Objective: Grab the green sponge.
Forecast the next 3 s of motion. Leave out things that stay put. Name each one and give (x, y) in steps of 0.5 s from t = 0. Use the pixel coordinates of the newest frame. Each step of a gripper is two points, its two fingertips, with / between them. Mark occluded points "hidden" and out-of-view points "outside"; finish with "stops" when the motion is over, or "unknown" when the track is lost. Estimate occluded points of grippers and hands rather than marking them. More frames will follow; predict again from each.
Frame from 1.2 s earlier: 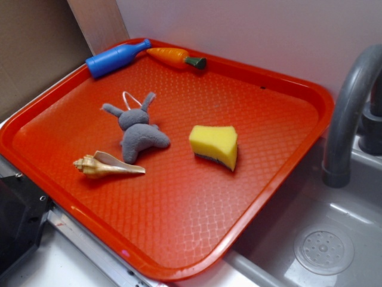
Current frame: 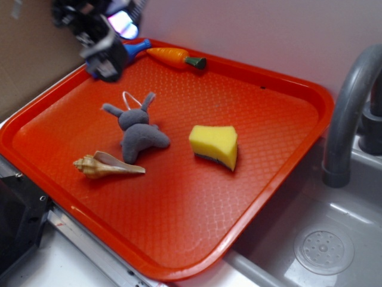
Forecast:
yellow sponge with green scouring pad: (214, 146) (214, 146) (214, 146) (216, 146) (189, 117) (113, 48) (51, 17)
robot's right gripper: (144, 32)/(134, 64) (198, 80)/(183, 116) (219, 119)/(205, 154) (229, 138)/(217, 165) (211, 125)/(207, 145) (113, 49)/(121, 63) (34, 24)/(50, 28)

